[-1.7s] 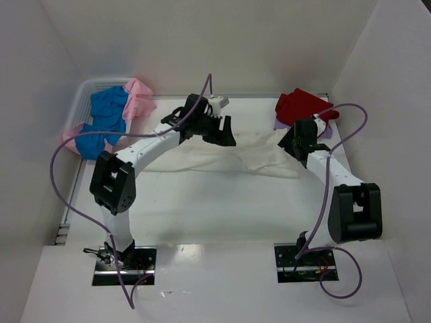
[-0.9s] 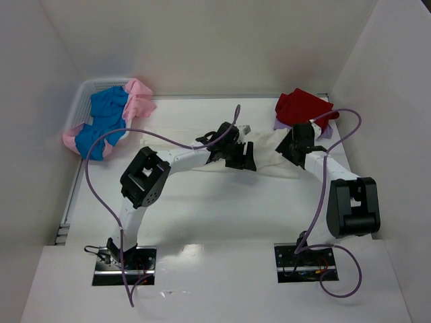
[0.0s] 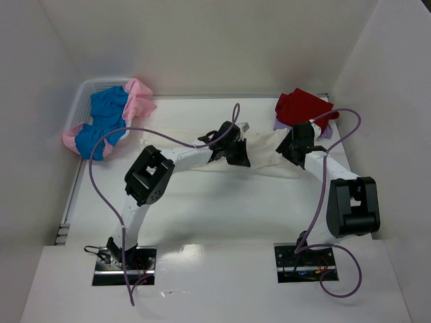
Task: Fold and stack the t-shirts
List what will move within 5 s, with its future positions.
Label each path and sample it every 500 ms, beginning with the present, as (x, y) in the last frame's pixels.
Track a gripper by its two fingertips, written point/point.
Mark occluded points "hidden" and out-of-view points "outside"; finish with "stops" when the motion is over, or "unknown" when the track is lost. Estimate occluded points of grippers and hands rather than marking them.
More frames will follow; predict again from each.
robot's left gripper: (249, 165)/(249, 165) (242, 149)/(242, 149) (242, 141)/(242, 141) (242, 141)/(242, 141) (240, 140)/(240, 140) (235, 129)/(235, 129) (227, 133)/(239, 132) (214, 133)/(228, 133) (235, 159)/(247, 163) (232, 164)/(243, 166) (233, 164)/(243, 166)
robot's right gripper: (280, 150)/(289, 157) (279, 154)/(288, 160) (275, 154)/(284, 160) (273, 158)/(279, 161) (274, 161)/(274, 161) (276, 137)/(276, 137) (277, 131)/(278, 132) (276, 128)/(278, 129) (272, 145)/(273, 146) (264, 142)/(265, 143) (262, 125)/(263, 126)

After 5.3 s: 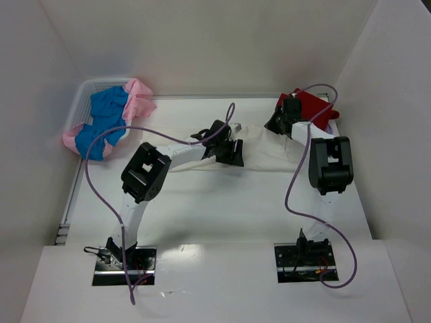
white t-shirt: (220, 149) (219, 149) (219, 149) (218, 154) (218, 172) (218, 184) (213, 185) (205, 185) (197, 185) (198, 179) (198, 177)
robot's left gripper: (231, 163)/(242, 164) (187, 125)/(203, 132) (166, 140)/(178, 153) (165, 143)/(177, 158) (181, 176)/(194, 190) (187, 202)/(203, 212) (191, 209)/(206, 218) (191, 209)/(206, 217) (189, 206)/(206, 214) (183, 197)/(202, 202) (185, 203)/(204, 208)
robot's right gripper: (265, 127)/(266, 127) (272, 149)/(272, 149) (272, 152)/(272, 152) (272, 146)/(273, 146) (272, 148)/(273, 148) (262, 155)/(270, 159) (251, 149)/(259, 152) (219, 136)/(228, 138) (204, 123)/(215, 125) (232, 124)/(243, 127) (229, 123)/(241, 125)

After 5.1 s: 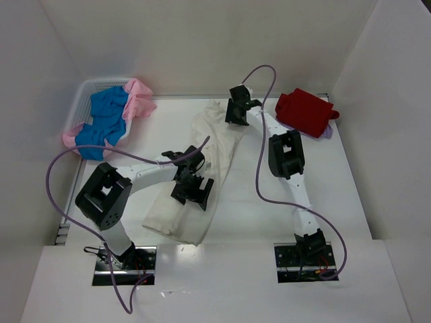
white t-shirt: (198, 177) (204, 175) (209, 173) (213, 170) (214, 169) stops
robot's left gripper: (186, 204)/(205, 209) (198, 208)/(216, 211) (215, 200)/(231, 202) (200, 166)/(218, 172) (189, 194)/(208, 196) (198, 204)/(216, 209) (198, 203)/(217, 209) (198, 204)/(217, 211) (200, 191)/(220, 198) (183, 201)/(204, 203) (179, 215)/(200, 214)
robot's right gripper: (229, 122)/(241, 124) (224, 115)/(235, 117) (221, 114)/(231, 116) (229, 94)/(243, 97) (217, 129)/(231, 130) (219, 137)/(232, 139) (224, 133)/(232, 134) (223, 126)/(232, 127) (229, 121)/(245, 124) (242, 153)/(260, 158) (232, 197)/(250, 202)

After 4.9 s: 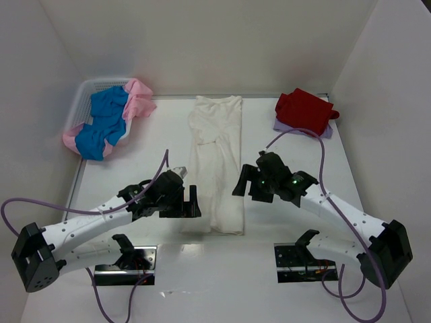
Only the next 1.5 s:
robot's left gripper: (179, 214)/(200, 214) (179, 218)/(200, 217) (178, 222)/(199, 220) (174, 226)/(194, 223)
robot's right gripper: (233, 193)/(251, 198) (236, 212)/(253, 219) (231, 224)/(249, 229) (230, 224)/(246, 228)

